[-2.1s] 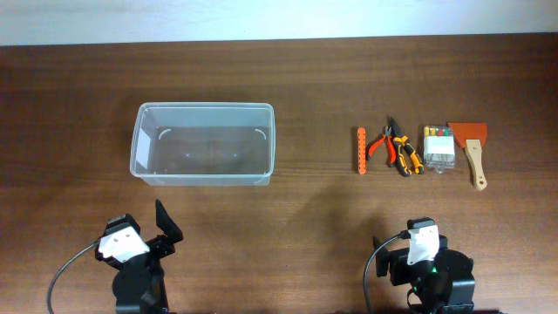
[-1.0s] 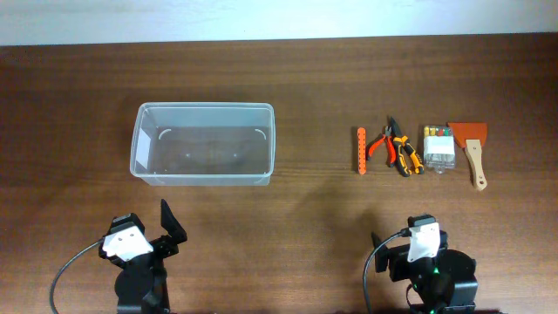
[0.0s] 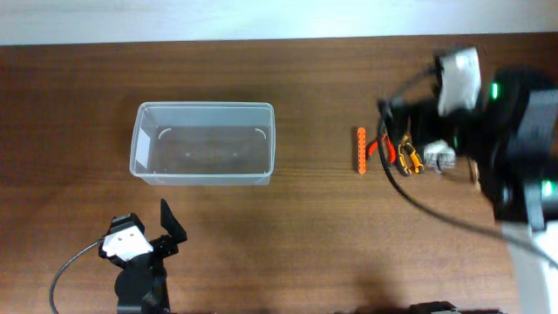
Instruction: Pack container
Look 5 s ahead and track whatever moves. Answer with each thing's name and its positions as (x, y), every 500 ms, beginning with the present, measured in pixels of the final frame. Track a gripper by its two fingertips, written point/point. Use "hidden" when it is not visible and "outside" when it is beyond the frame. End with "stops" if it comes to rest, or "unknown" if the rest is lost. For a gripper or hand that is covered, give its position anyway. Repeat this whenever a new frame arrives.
clear plastic container: (203, 143) (203, 143) (203, 143) (206, 144) (226, 146) (252, 145) (263, 142) (269, 140) stops
robot's right gripper: (384, 111)/(434, 96) (277, 93)/(320, 83) (266, 122)/(296, 121) (263, 144)/(279, 144) (286, 151)/(291, 151) (334, 147)/(338, 147) (330, 157)/(336, 158) (337, 147)/(345, 148) (336, 140)/(343, 139) (333, 131)/(339, 128) (352, 67)/(391, 62)

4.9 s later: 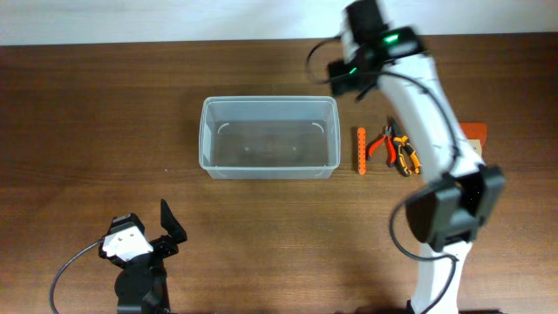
orange scraper with wooden handle: (471, 149) (471, 149) (471, 149) (471, 149) (471, 149) (471, 149) (471, 149) (472, 148) (478, 110) (385, 77) (331, 85)
robot's right gripper: (333, 87)/(363, 81) (477, 69)/(524, 78) (484, 131)/(519, 141) (462, 148)/(489, 154) (462, 150)/(483, 155) (462, 150)/(480, 154) (463, 152)/(478, 155) (466, 153)/(475, 155) (476, 114)/(486, 117) (386, 71)/(396, 71) (273, 112)/(280, 103)

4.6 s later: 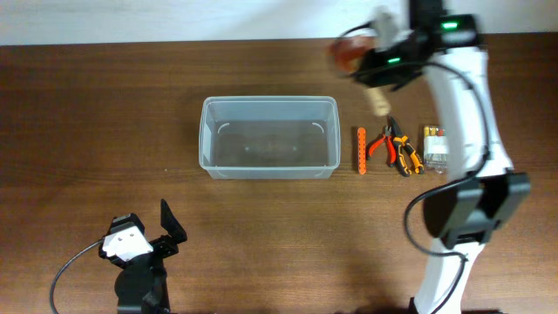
orange scraper with wooden handle: (361, 71) (324, 89) (286, 107) (274, 122) (279, 136) (283, 149) (285, 154) stops
robot's right gripper: (354, 77)/(364, 75) (269, 116)/(276, 107) (270, 123)/(276, 115) (281, 123)/(287, 115) (290, 155)/(295, 148) (285, 163)/(293, 146) (309, 68)/(332, 49) (499, 66)/(526, 72) (450, 125)/(475, 131) (438, 134)/(464, 136) (426, 140)/(454, 144)

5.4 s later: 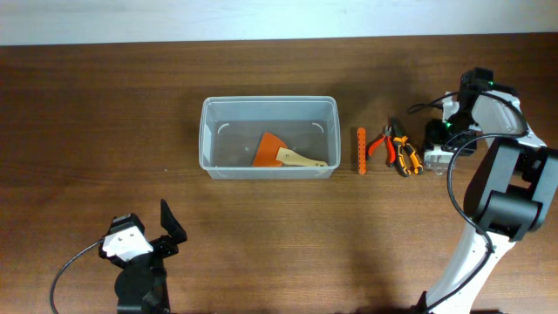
clear plastic container: (269, 137) (269, 137) (269, 137) (269, 137) (269, 137) (269, 137) (269, 137) (270, 143) (270, 154) stops
orange scraper with wooden handle: (285, 154) (285, 154) (285, 154) (285, 154) (285, 154) (285, 154) (285, 154) (286, 160) (289, 168) stops
clear pack of colored screwdrivers: (439, 148) (439, 148) (452, 124) (450, 106) (421, 102) (360, 102) (280, 124) (245, 148) (245, 165) stops
robot's right gripper: (424, 150)/(447, 153) (426, 149)/(444, 152) (436, 126)/(456, 129) (437, 106)/(458, 109) (405, 104)/(427, 105) (355, 103)/(377, 98) (256, 136)/(265, 115) (239, 164)/(243, 142) (251, 174)/(260, 145) (396, 50)/(430, 49) (407, 135)/(433, 139)

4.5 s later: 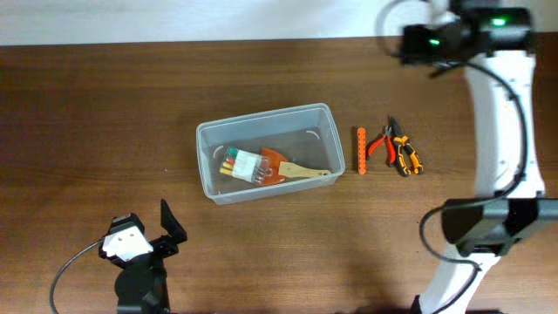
yellow and black long-nose pliers: (405, 150) (405, 150) (405, 150) (405, 150) (405, 150) (396, 130) (373, 82) (293, 116) (292, 132) (295, 145) (296, 149)
robot's right gripper: (396, 50)/(430, 49) (407, 135)/(433, 139) (410, 153)/(432, 153) (409, 157)/(425, 156) (409, 157)/(418, 157) (416, 150)/(421, 150) (379, 87)/(382, 86) (270, 136)/(271, 133) (294, 139)/(294, 136) (293, 128)/(300, 111) (390, 58)/(417, 51)

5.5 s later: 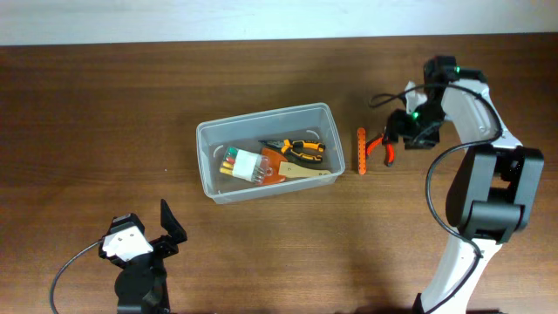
small red-handled cutters: (382, 147) (382, 147) (383, 146) (384, 132) (373, 75) (252, 145) (242, 156) (230, 178) stops
robot's right gripper: (384, 143)/(404, 147) (388, 157)/(402, 159) (395, 159)/(401, 160) (398, 160)/(399, 160) (386, 88)/(387, 88) (269, 132)/(270, 131) (253, 146)/(253, 145) (249, 152)/(252, 140) (393, 52)/(407, 50) (369, 147)/(379, 148) (365, 156)/(374, 157)

